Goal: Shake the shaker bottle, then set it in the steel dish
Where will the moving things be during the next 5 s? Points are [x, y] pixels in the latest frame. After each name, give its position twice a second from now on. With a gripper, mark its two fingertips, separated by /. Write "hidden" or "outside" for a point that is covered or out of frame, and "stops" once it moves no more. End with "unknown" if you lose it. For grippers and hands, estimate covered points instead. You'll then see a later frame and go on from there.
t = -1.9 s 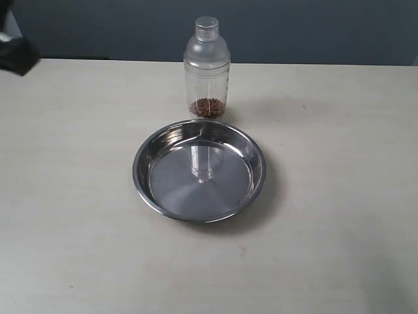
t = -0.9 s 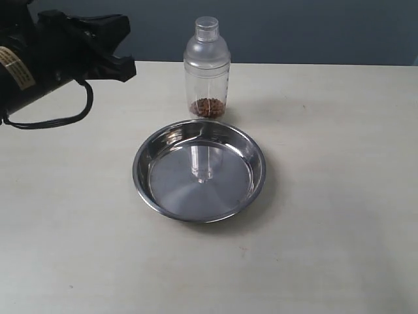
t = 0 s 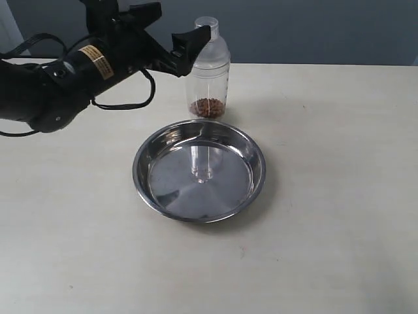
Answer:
clear plastic shaker bottle: [207, 69] [207, 69] [208, 69] [208, 69] [207, 68] [207, 68] [211, 70] [199, 42] [187, 26] [196, 64] [201, 76]
robot's left gripper: [164, 6]/[210, 28] outside/[230, 17] [201, 33]/[237, 50] [203, 56]/[236, 72] [202, 59]/[235, 75] [205, 62]/[233, 75] [215, 69]/[240, 84] [201, 41]/[232, 56] [199, 74]/[233, 90] [192, 24]/[237, 47] [200, 111]/[241, 133]

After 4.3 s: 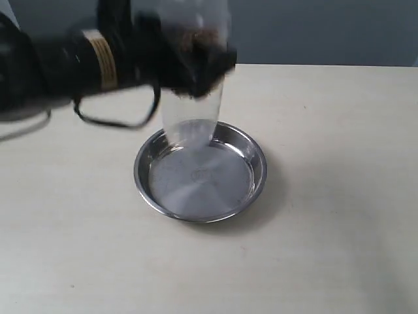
clear plastic shaker bottle: [194, 59] [199, 71] [203, 83] [208, 72] [207, 35] [216, 47] [177, 82] [182, 85] [201, 109] [191, 93] [210, 73]
robot's left gripper: [194, 51]/[235, 69] [197, 42]/[242, 64] [204, 59]/[253, 79] [204, 76]/[254, 100] [202, 93]/[251, 114] [215, 43]/[270, 68] [178, 71]/[228, 79] [183, 75]/[232, 87] [199, 95]/[245, 119] [188, 82]/[236, 91] outside/[280, 9]

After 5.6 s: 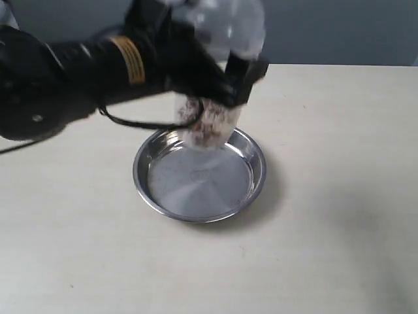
clear plastic shaker bottle: [219, 60] [212, 98] [212, 82] [219, 62] [217, 45] [210, 52] [197, 120] [204, 58] [197, 135] [197, 119] [198, 97]
robot's left gripper: [216, 47]/[267, 74] [211, 71]/[260, 92] [215, 43]/[269, 66] [212, 69]/[262, 99] [229, 37]/[284, 67] [200, 77]/[249, 97] [202, 45]/[255, 72] outside/[255, 19] [195, 111]/[240, 133] [204, 71]/[252, 96] outside/[255, 15]

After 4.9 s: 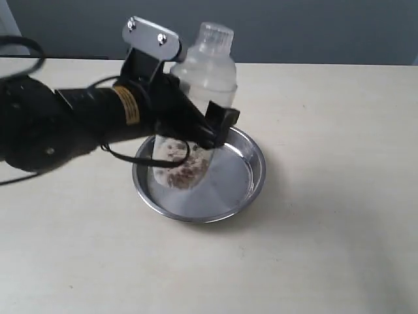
clear plastic shaker bottle: [197, 107] [202, 69] [196, 118] [207, 77] [209, 94] [211, 111] [202, 116] [204, 125] [207, 127] [211, 129] [210, 129]
robot's left gripper: [194, 82]/[241, 106] [199, 35]/[251, 57] [192, 96]/[237, 117] [208, 62]/[256, 83] [216, 70]/[261, 91] [202, 92]/[245, 111] [192, 98]/[235, 113] [194, 108]/[235, 122] [196, 108]/[238, 125] [196, 107]/[244, 129] [196, 108]/[245, 128]

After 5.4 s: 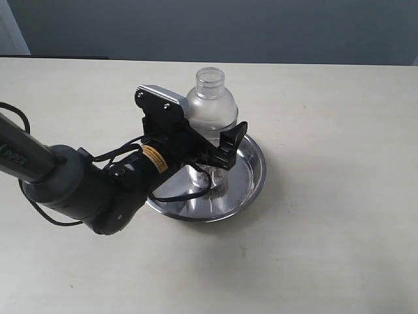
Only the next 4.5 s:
robot's left gripper: [196, 105]/[245, 125] [197, 95]/[248, 116] [197, 73]/[250, 97] [197, 36]/[222, 49] [147, 24]/[148, 24] [2, 57]/[3, 57] outside outside outside outside

